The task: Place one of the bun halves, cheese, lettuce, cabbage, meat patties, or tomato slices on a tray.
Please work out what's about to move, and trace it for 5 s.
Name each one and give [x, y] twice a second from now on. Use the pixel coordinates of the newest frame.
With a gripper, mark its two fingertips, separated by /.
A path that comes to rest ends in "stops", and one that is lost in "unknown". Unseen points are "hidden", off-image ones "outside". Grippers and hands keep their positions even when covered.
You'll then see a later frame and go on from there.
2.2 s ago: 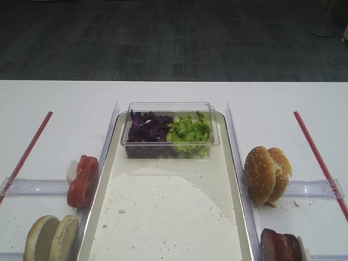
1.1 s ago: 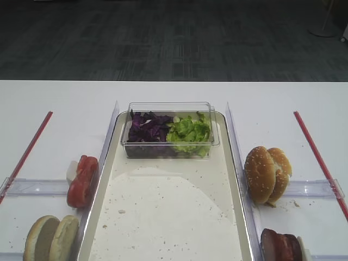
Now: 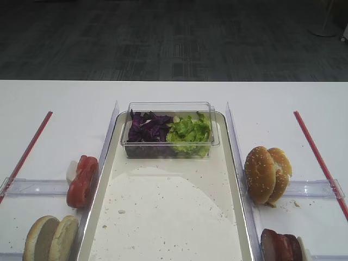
robot's left gripper: outside outside outside outside outside/[2, 223] outside/[20, 242] [6, 260]/outside outside [39, 238]/[71, 242] [50, 239]/[81, 244] [59, 235]/[86, 240]

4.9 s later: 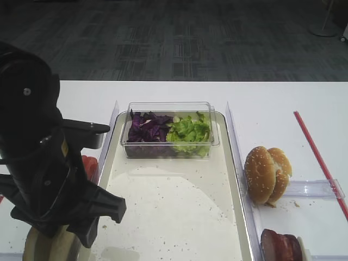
plain bun half: [64, 242] [64, 242] [64, 243] [65, 243] [63, 244] [61, 244] [62, 243] [64, 238] [70, 229] [76, 220] [95, 213]
robot's left gripper: [59, 234]/[87, 239] [56, 234]/[81, 240] [55, 239]/[79, 245] [60, 238]/[80, 243] [61, 233]/[71, 235] [64, 233]/[67, 233] [63, 233]/[66, 234] [60, 233]/[63, 234] [67, 204]/[70, 204] [67, 199]/[70, 199] [102, 196]/[105, 197]

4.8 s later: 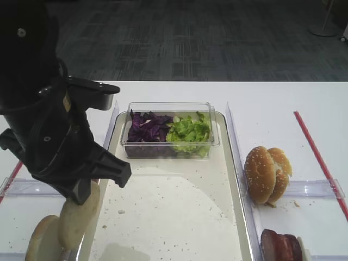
plain bun half: [79, 215] [117, 211] [142, 206] [153, 201] [157, 205] [161, 207] [162, 207] [162, 205] [161, 202] stops
robot's left gripper: [79, 197]/[81, 197] [115, 194]/[117, 194] [141, 184]/[142, 183] [149, 181]/[150, 181] [151, 189]/[152, 189] [155, 193]/[157, 192] [155, 193]/[157, 192] [155, 190]/[156, 190] [155, 188]/[156, 188] [154, 189]/[157, 187] [148, 192]/[159, 188]

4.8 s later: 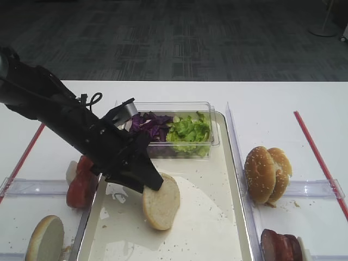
plain bun half: [161, 201] [160, 204] [160, 204] [159, 209] [158, 212] stops
robot's left gripper: [151, 190]/[160, 186] [144, 194]/[159, 189] [142, 194]/[159, 189] [140, 194]/[161, 188] [140, 195]/[161, 189] [144, 191]/[165, 182] [151, 145]/[172, 136] [152, 126]/[173, 118] [109, 134]/[132, 129] [45, 141]/[74, 142] [7, 139]/[39, 144]

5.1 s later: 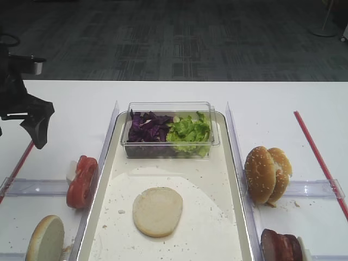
robot's left gripper: [2, 139]/[35, 143] outside/[19, 139] outside/[30, 130] outside/[10, 122] outside outside outside outside stops

